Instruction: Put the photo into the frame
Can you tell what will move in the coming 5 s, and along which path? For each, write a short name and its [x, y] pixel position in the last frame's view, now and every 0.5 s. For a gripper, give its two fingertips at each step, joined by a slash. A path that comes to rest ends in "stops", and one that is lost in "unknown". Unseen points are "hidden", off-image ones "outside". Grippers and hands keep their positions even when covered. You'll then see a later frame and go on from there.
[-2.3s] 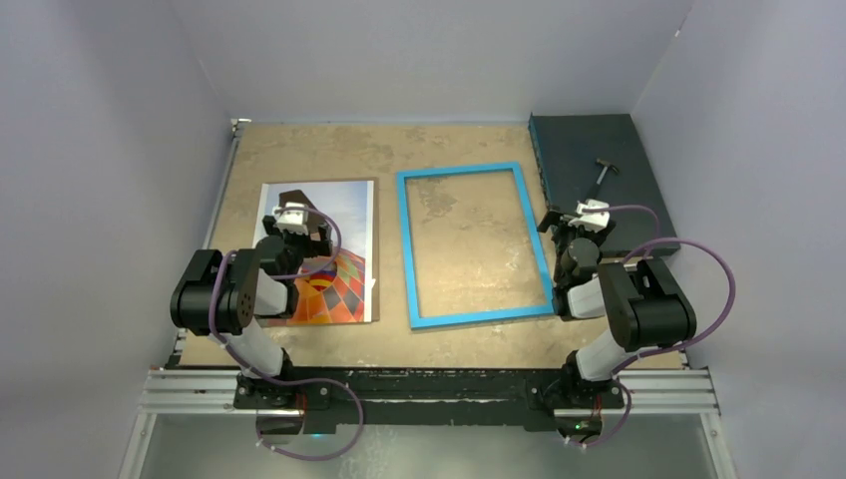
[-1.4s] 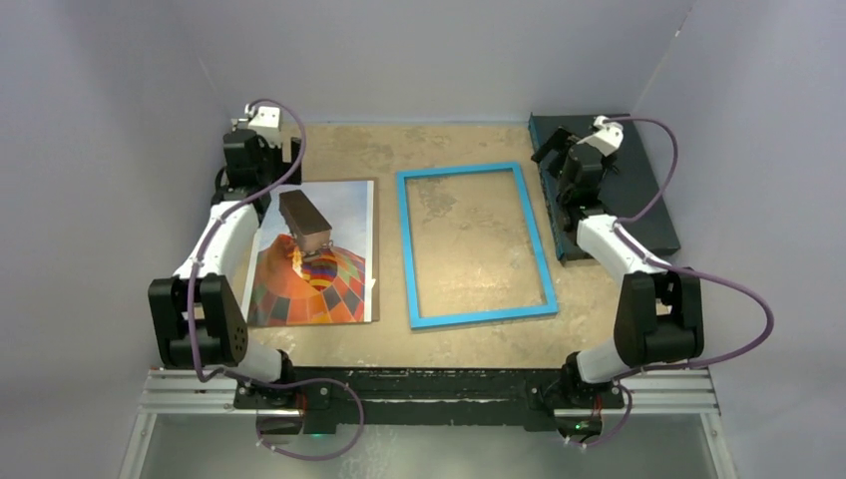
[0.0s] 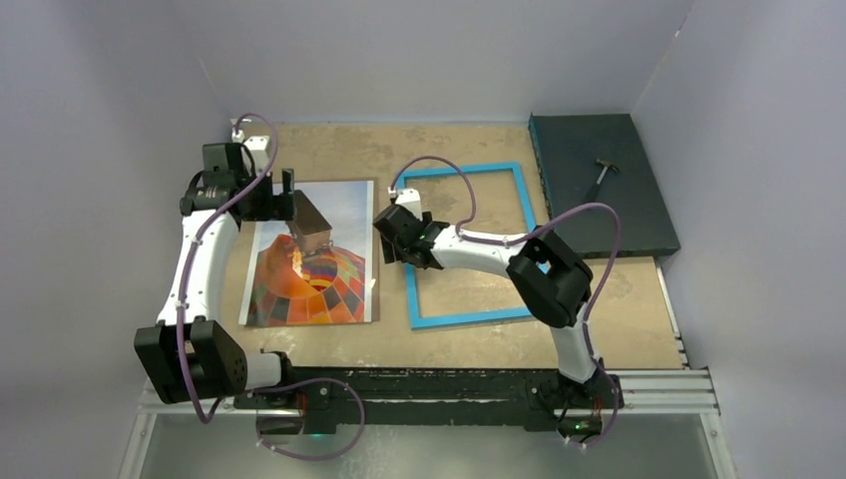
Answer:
blue and wood picture frame: [475, 245] [462, 224] [450, 202] [431, 189] [400, 189] [413, 196] [439, 204] [453, 211] [456, 218] [453, 234] [449, 245]
robot's left gripper: [253, 211]/[295, 211] [254, 212]/[296, 212] [267, 218]/[306, 220] [280, 216]/[316, 215] [296, 217]/[331, 214] [334, 220]/[370, 224] [343, 211]/[379, 217] [336, 208]/[373, 213] [324, 210]/[361, 215] [316, 211]/[353, 217] [309, 209]/[348, 213]
robot's right gripper: [395, 249]/[422, 244] [404, 253]/[413, 252] [377, 212]/[383, 212] [382, 167]/[388, 169] [368, 163]/[371, 167] [406, 162]/[406, 167] [455, 157]/[455, 170] [479, 174]/[486, 184] [498, 193]/[504, 196] [510, 239]/[520, 242] [501, 235]/[529, 240]

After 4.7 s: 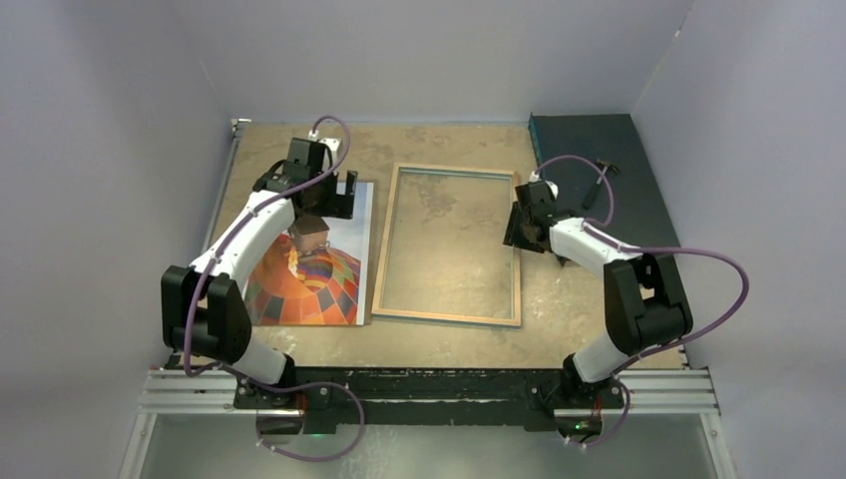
blue and wood picture frame: [449, 245] [449, 245] [449, 245] [457, 245] [465, 246] stops
robot's left gripper: [311, 207]/[350, 212] [288, 209]/[327, 210] [250, 212]/[291, 212] [236, 226]/[276, 227] [211, 233]/[250, 235] [219, 252]/[242, 253] [233, 265]/[241, 265] [239, 264]/[241, 264] stops
robot's right gripper: [510, 241]/[526, 245] [446, 215]/[477, 218] [370, 249]/[395, 244] [396, 258]/[407, 255] [377, 247]/[408, 242] [344, 256]/[378, 251] [344, 264]/[376, 261] [347, 262]/[375, 264] [349, 258]/[378, 261] [350, 260]/[378, 263] [336, 257]/[362, 262]

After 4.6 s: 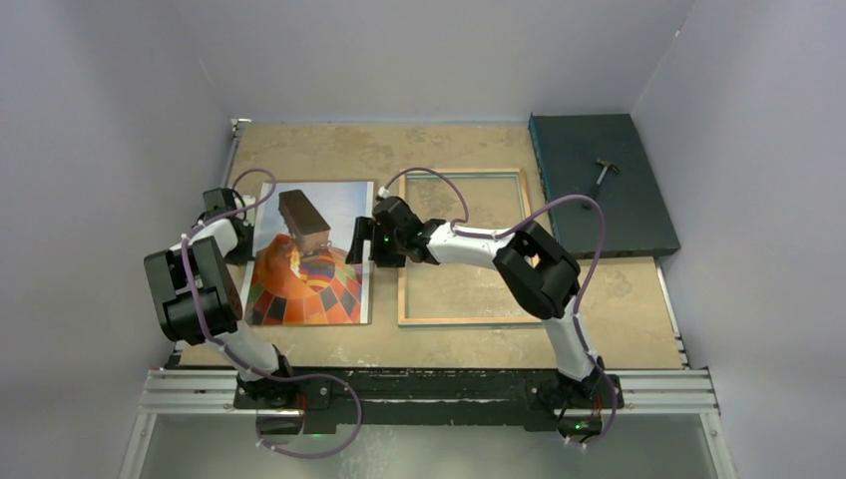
robot's right gripper: [348, 260]/[376, 263] [333, 256]/[358, 262] [345, 258]/[373, 262] [349, 258]/[378, 262] [345, 257]/[373, 262] [344, 256]/[371, 263] [340, 255]/[366, 263] [342, 258]/[369, 265] [345, 261]/[373, 268] [337, 247]/[363, 253] [321, 254]/[342, 261]

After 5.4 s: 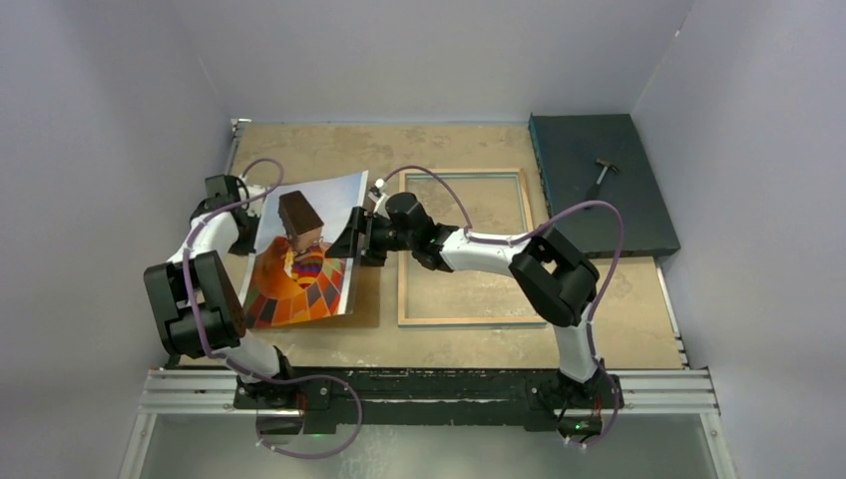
hot-air balloon photo: [303, 249] [282, 251] [277, 253] [276, 254] [273, 255] [270, 255] stops
clear plastic sheet: [307, 249] [310, 251] [354, 242] [408, 230] [446, 226] [450, 233] [453, 239] [456, 242] stops
robot's left gripper: [241, 253]/[243, 254] [243, 268]/[245, 268] [247, 273]/[248, 274] [272, 247]/[274, 248] [318, 221]/[341, 233] [346, 224]/[368, 236] [347, 223]/[370, 235] [354, 229]/[375, 241] [367, 228]/[387, 241] [375, 239]/[387, 246] [378, 241]/[385, 245]
robot's right gripper: [327, 254]/[346, 260] [340, 254]/[347, 257] [367, 247]/[367, 247] [445, 199]/[445, 199] [470, 215]/[470, 215] [485, 229]/[485, 229] [497, 240]/[497, 240] [505, 242]/[505, 242] [509, 248]/[509, 248] [507, 248]/[507, 248] [506, 255]/[506, 255]

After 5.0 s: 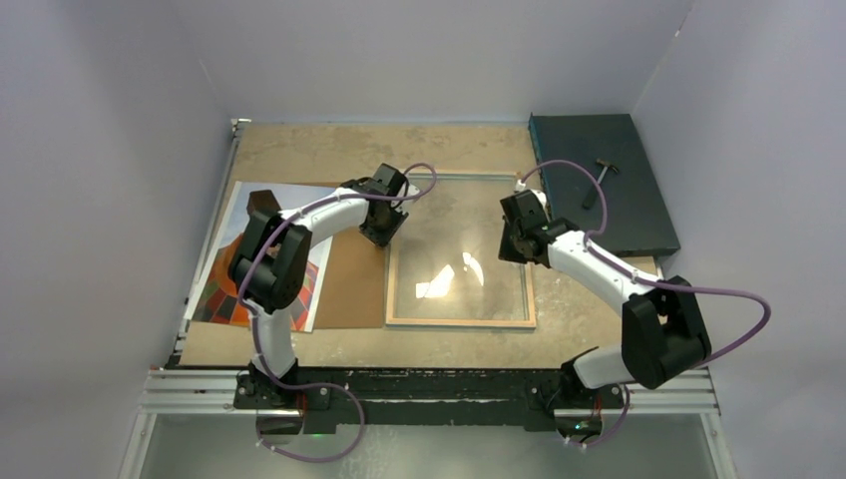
blue and wood picture frame: [461, 249] [459, 249] [457, 250] [454, 252] [450, 253] [447, 253] stops
clear plastic sheet: [457, 247] [457, 249] [456, 250] [452, 250] [447, 250] [444, 247] [441, 248] [440, 249] [440, 249] [439, 244] [440, 236]
robot's right gripper: [506, 255]/[506, 255] [506, 260]/[506, 260] [505, 261]/[505, 261] [499, 261]/[499, 261] [490, 255]/[490, 255] [484, 252]/[484, 252] [480, 251]/[480, 251] [479, 252]/[479, 252] [480, 255]/[480, 255] [475, 248]/[475, 248] [481, 230]/[481, 230]

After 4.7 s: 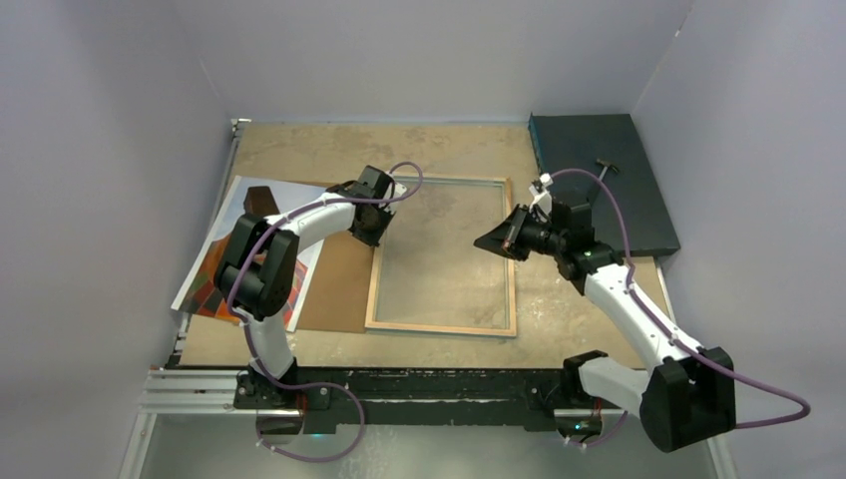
clear plastic sheet: [439, 241] [441, 231] [441, 232] [437, 248] [440, 252] [439, 259] [435, 263] [433, 262] [436, 257] [442, 253] [443, 253]
robot's left gripper: [372, 243]/[374, 244] [367, 234]/[368, 235] [343, 212]/[346, 213] [342, 223]/[344, 224] [345, 226]/[346, 227] [362, 248]/[363, 248] [362, 245]/[363, 245] [360, 238]/[361, 239] stops
robot's right gripper: [475, 242]/[475, 242] [485, 228]/[485, 228] [475, 217]/[475, 217] [473, 258]/[473, 258] [482, 255]/[482, 255] [484, 274]/[486, 276] [475, 273]/[488, 280] [469, 272]/[484, 278] [466, 272]/[480, 279] [468, 260]/[484, 267] [479, 262]/[481, 263]

